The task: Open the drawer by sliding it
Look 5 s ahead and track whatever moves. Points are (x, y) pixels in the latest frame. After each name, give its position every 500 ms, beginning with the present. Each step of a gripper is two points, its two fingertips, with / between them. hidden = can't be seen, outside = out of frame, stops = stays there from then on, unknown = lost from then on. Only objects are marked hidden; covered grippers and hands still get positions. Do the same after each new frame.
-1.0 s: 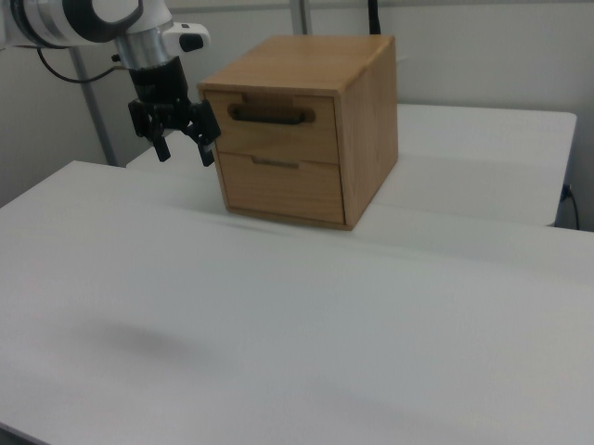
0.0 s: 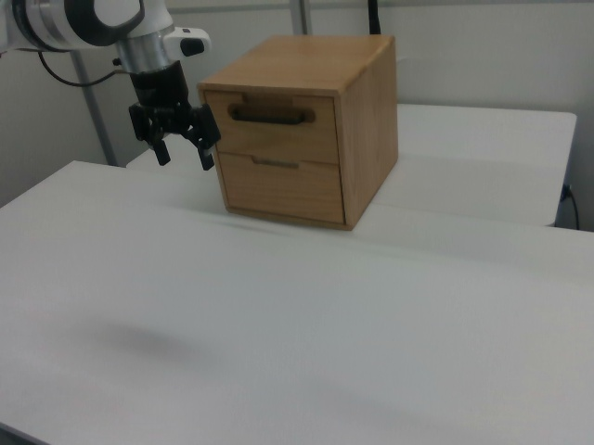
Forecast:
wooden drawer with black handle: (273, 127) (273, 127) (273, 127) (273, 127) (273, 127) (273, 127) (273, 127) (273, 127) (270, 129) (264, 135) (255, 145)
gripper: (209, 168)/(169, 164) (211, 168)/(171, 164) (211, 173)/(172, 168) (210, 165)/(192, 144) (232, 150)/(236, 114) (254, 151)/(261, 113) (263, 145)/(268, 106) (266, 155)/(271, 119) (271, 130)/(272, 124) (265, 135)/(266, 129) (247, 153)/(248, 147)

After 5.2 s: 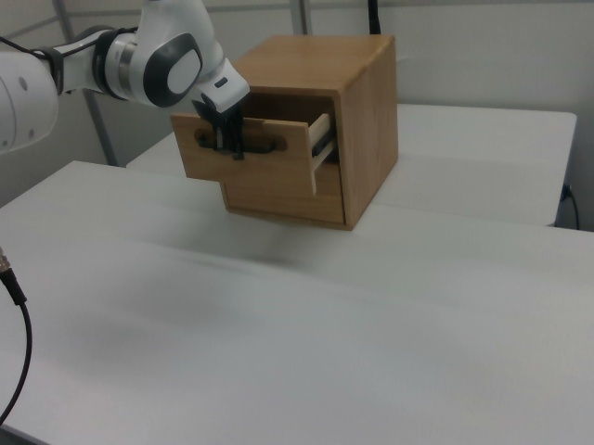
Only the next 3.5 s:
wooden drawer with black handle: (252, 148) (248, 153) (244, 158) stops
gripper: (241, 158)/(241, 152) (229, 166)/(230, 160) (222, 172)/(223, 167) (206, 187)/(207, 173) (201, 178)/(200, 152) (187, 159)/(175, 134) (195, 165)/(162, 152) (201, 171)/(161, 164)

